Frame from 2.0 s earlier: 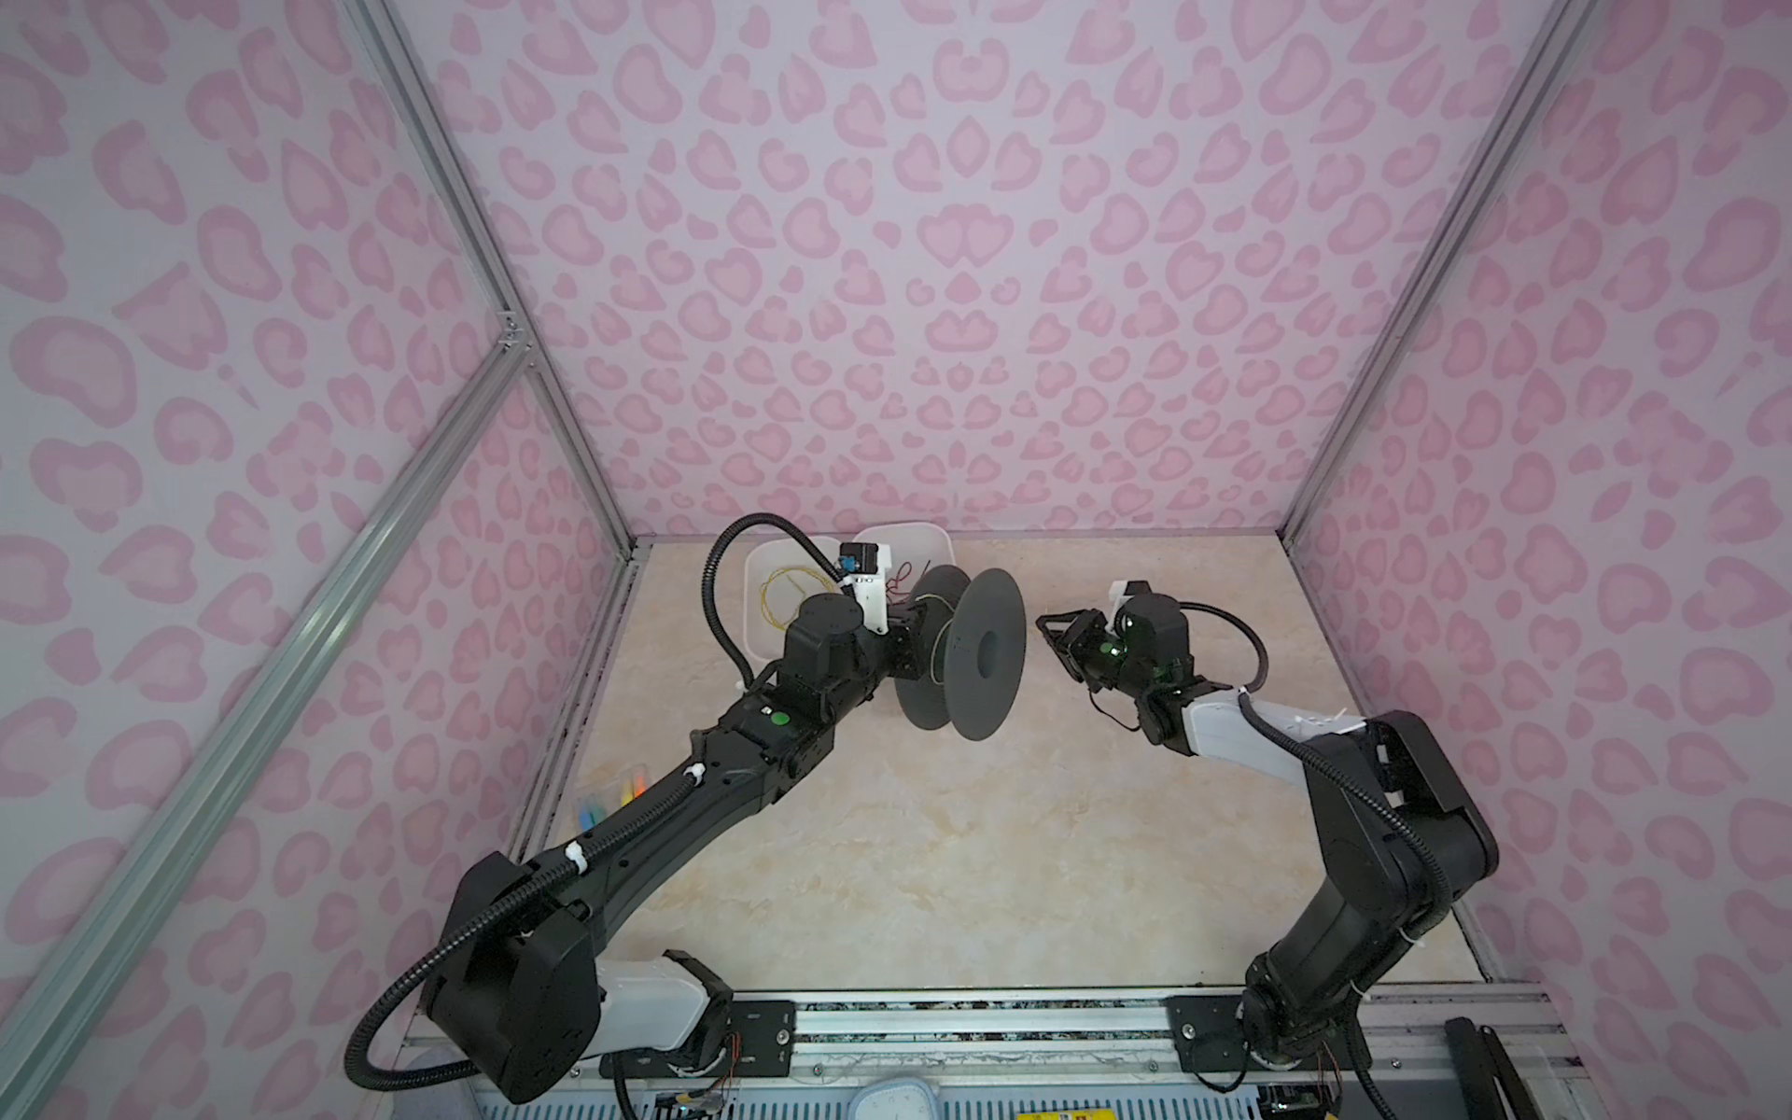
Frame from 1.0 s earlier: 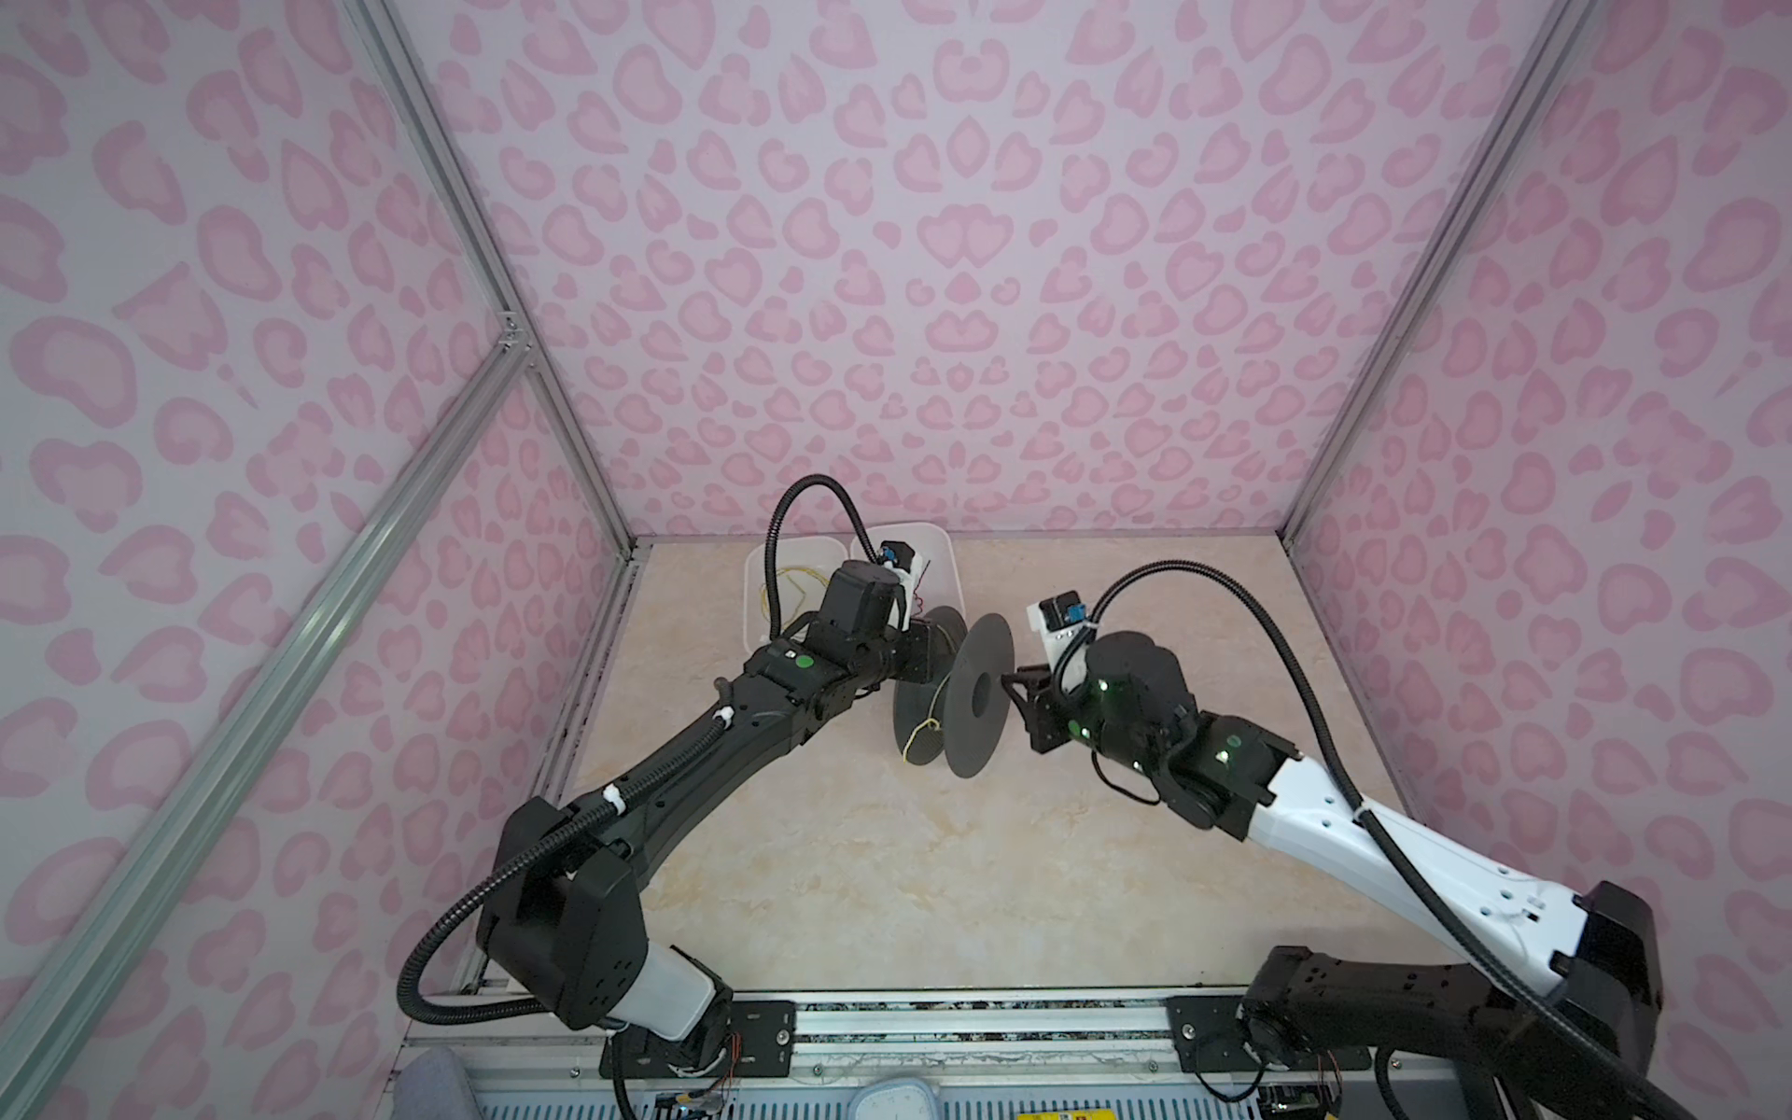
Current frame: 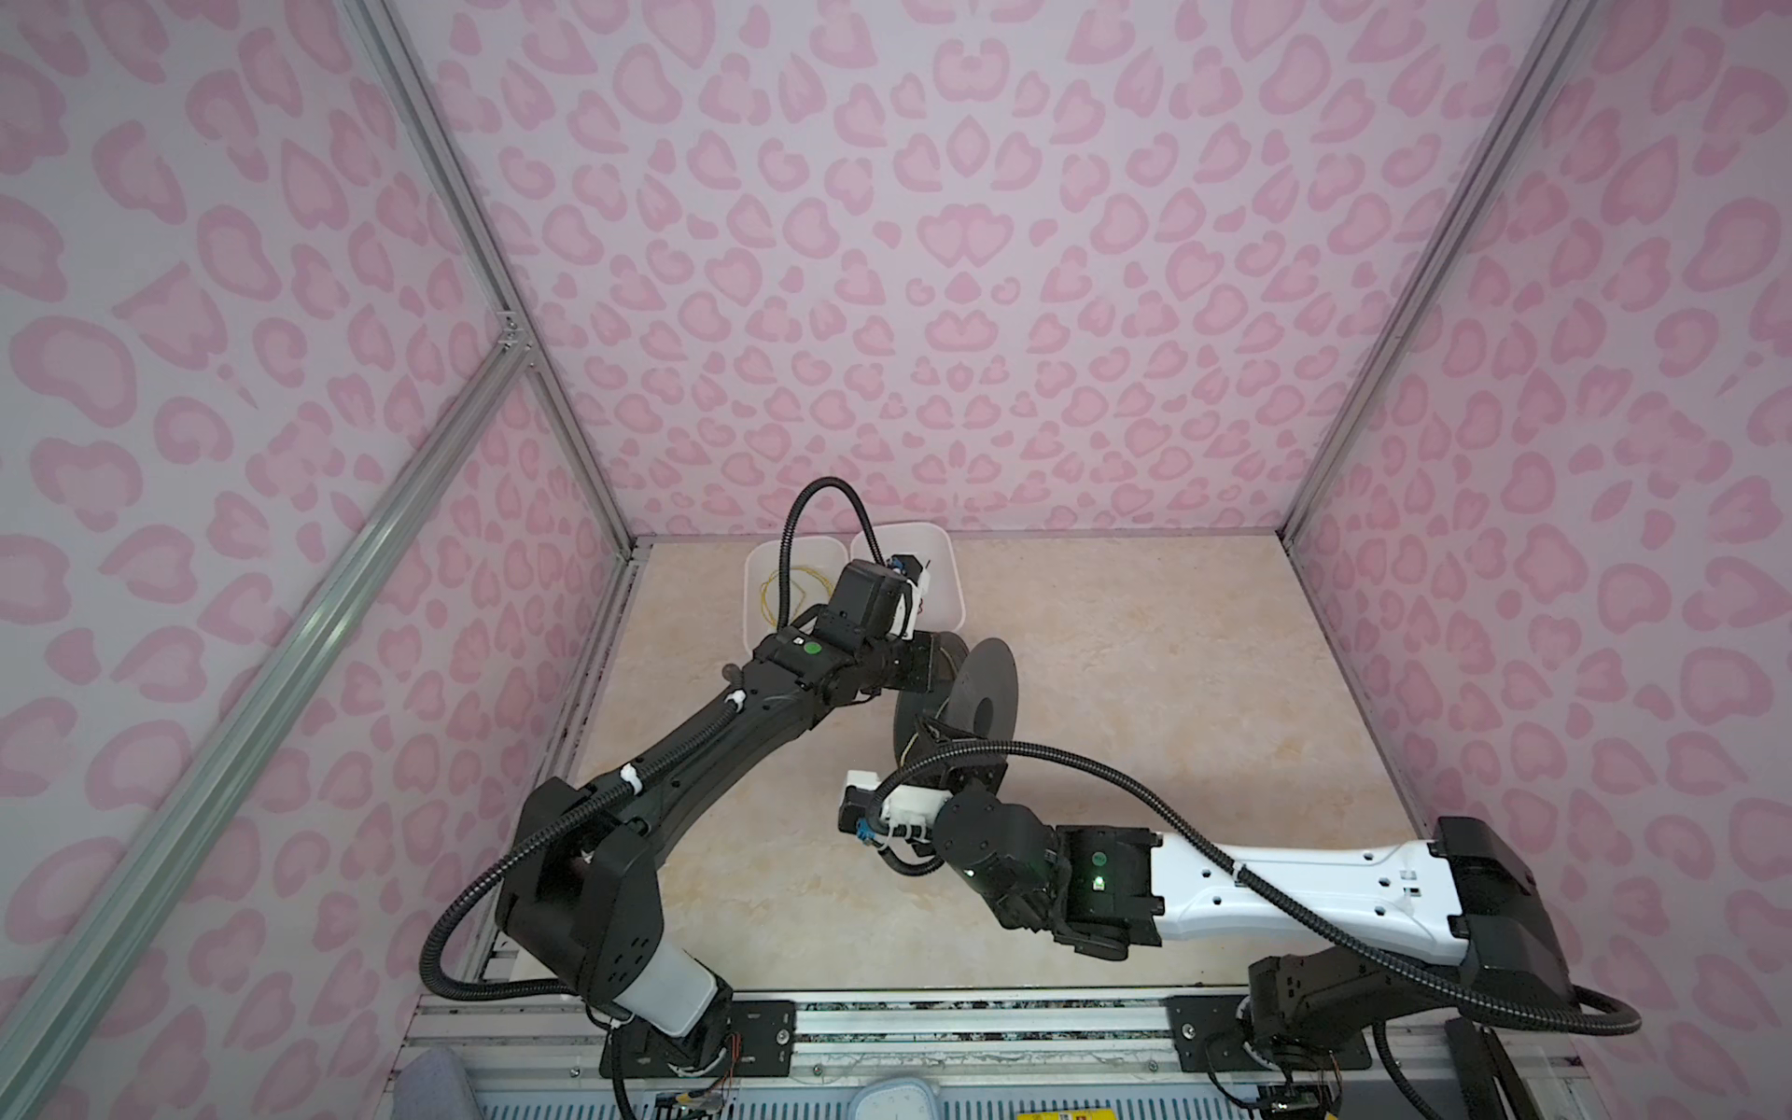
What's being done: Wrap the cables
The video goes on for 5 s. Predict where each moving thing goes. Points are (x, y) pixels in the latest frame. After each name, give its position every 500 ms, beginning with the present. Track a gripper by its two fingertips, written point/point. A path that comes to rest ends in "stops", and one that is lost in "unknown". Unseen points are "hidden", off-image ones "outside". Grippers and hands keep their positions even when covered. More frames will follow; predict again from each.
dark grey spool: (955, 711) (951, 716) (947, 721) (944, 725) (942, 730) (941, 734) (941, 737) (944, 722) (950, 696) (955, 673) (963, 650)
thin yellow cable: (930, 728) (927, 728) (924, 728) (921, 728) (919, 726) (920, 725) (927, 716) (927, 690) (919, 663) (913, 640) (918, 622)
robot's left gripper: (935, 657)/(938, 657) (931, 664)/(935, 665) (924, 668)/(928, 669) (923, 665)/(927, 665) (923, 665)/(927, 665) (922, 673)/(926, 674) (922, 672)/(926, 673) (918, 688)/(922, 689) (906, 648)/(909, 649) (909, 623)/(912, 623) (914, 597)/(917, 596)
robot's right gripper: (905, 763)/(922, 717) (899, 734)/(899, 733) (936, 687)/(942, 680) (934, 736)/(953, 706) (927, 718)/(930, 714) (915, 718)/(921, 710) (940, 693)/(941, 692) (1055, 589)/(1056, 589) (1066, 630)/(1067, 630) (1040, 670)/(1040, 670) (1000, 693)/(1001, 693)

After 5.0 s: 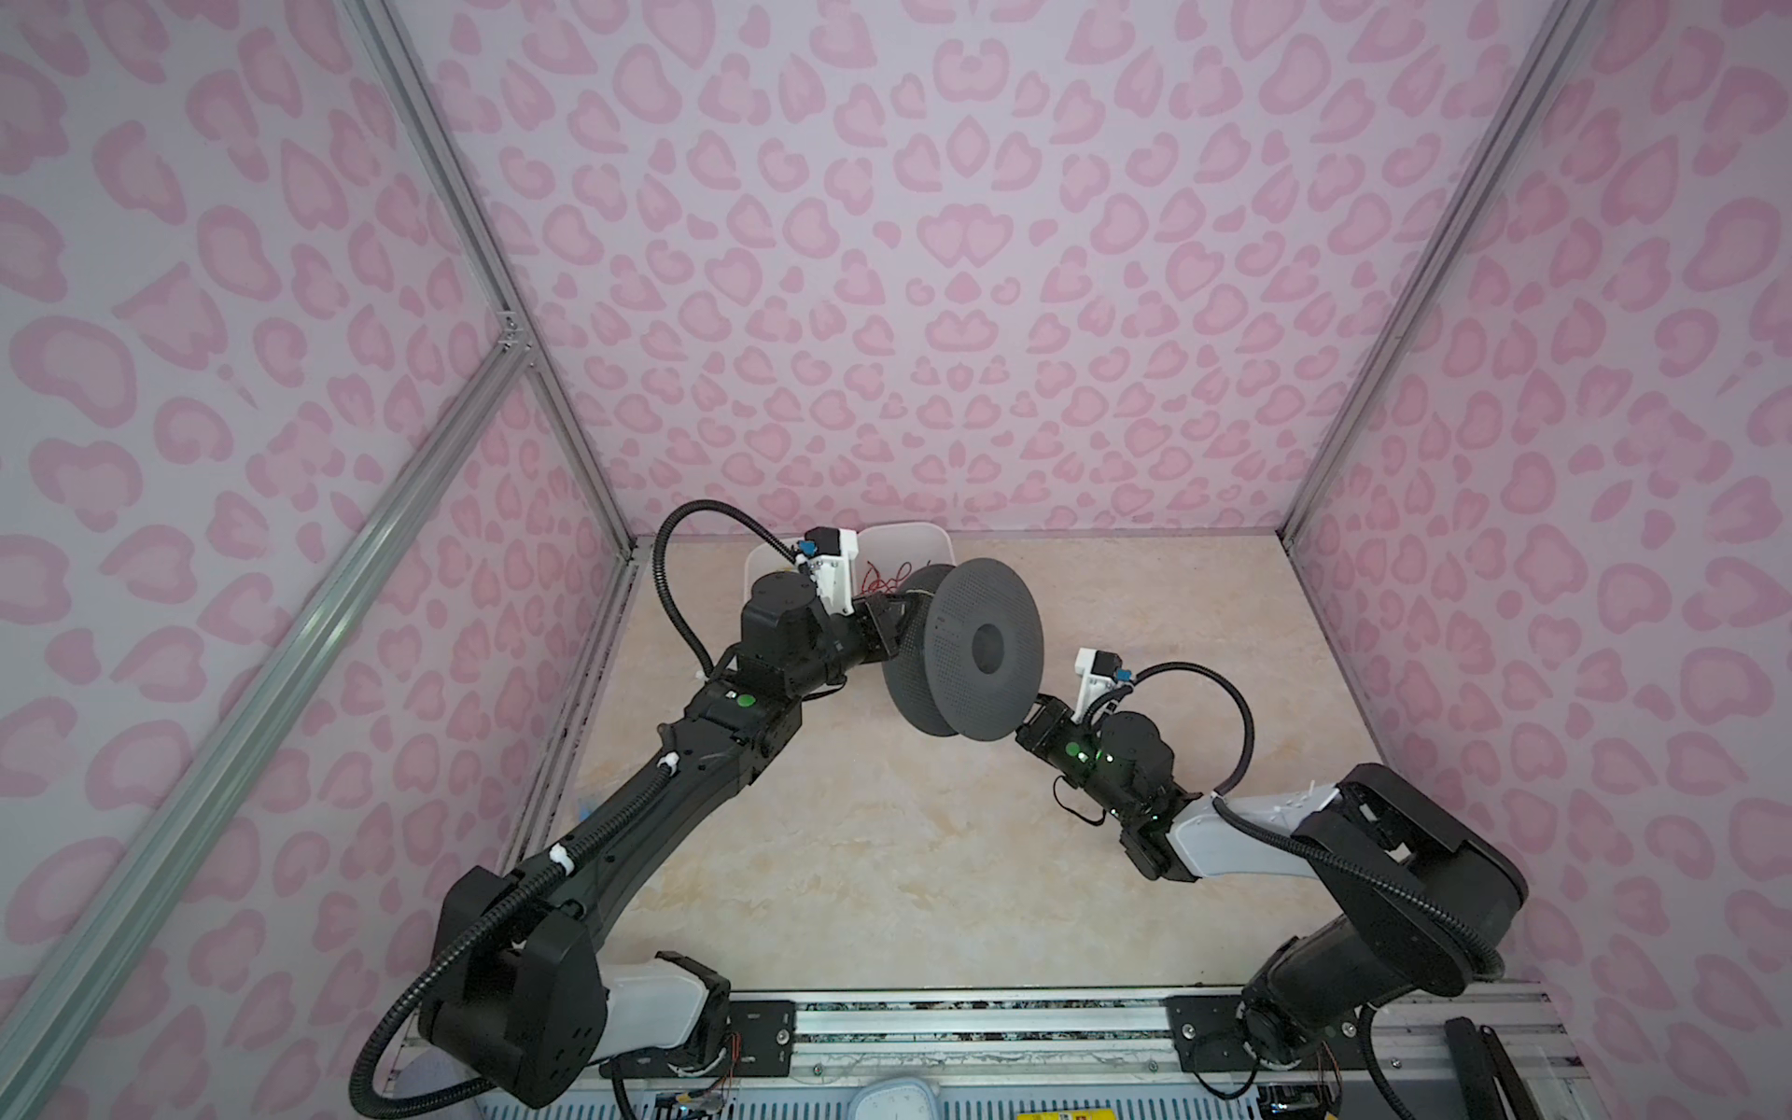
dark grey spool: (963, 650) (961, 624) (969, 622) (975, 636) (956, 641) (927, 682) (924, 723) (935, 738) (945, 747) stops
robot's left gripper: (914, 597)/(917, 596) (907, 591)/(909, 590) (923, 588)/(926, 587) (928, 603)/(931, 603) (907, 594)/(911, 594) (925, 646)/(928, 648) (956, 710)/(958, 712) (996, 727)/(998, 730) (1007, 741)/(1020, 762) (1010, 714)/(1059, 777) (963, 614)/(1024, 667)
robot's right gripper: (1000, 693)/(1001, 693) (977, 682)/(978, 682) (938, 700)/(938, 700) (937, 713)/(939, 714) (980, 762)/(992, 766) (1153, 704)/(1176, 718) (1178, 694)/(1203, 711) (1180, 689)/(1207, 706) (1184, 688)/(1213, 706) (1188, 675)/(1223, 696) (1188, 664)/(1224, 683)

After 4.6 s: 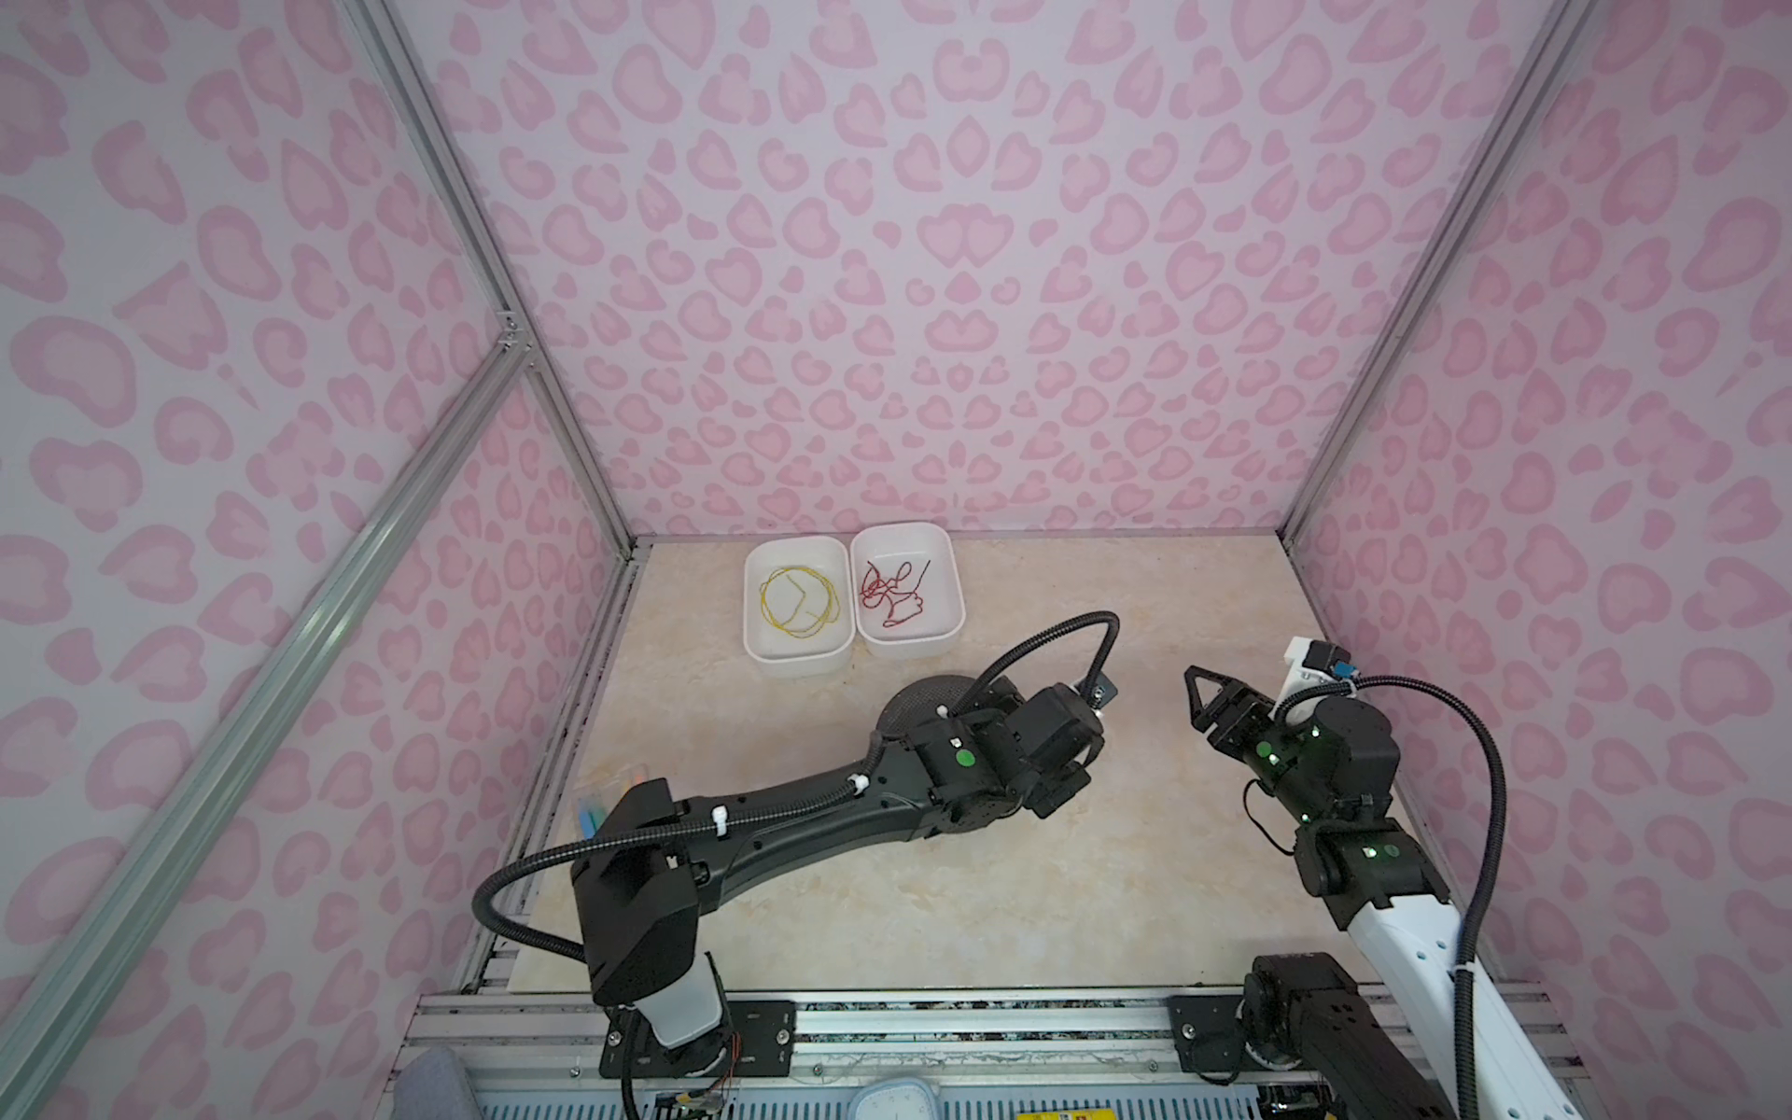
robot's left gripper: (1010, 696)/(1061, 758) (956, 603)/(1015, 660) (757, 591)/(829, 607) (668, 661)/(741, 650) (670, 714)/(740, 700) (692, 684)/(760, 680) stops
robot's right gripper: (1189, 671)/(1225, 690) (1188, 663)/(1225, 681) (1182, 655)/(1217, 674) (1177, 650)/(1211, 670) (1171, 649)/(1204, 668) (1174, 652)/(1211, 669) (1123, 660)/(1195, 663) (1180, 720)/(1252, 725) (1178, 676)/(1249, 682) stops

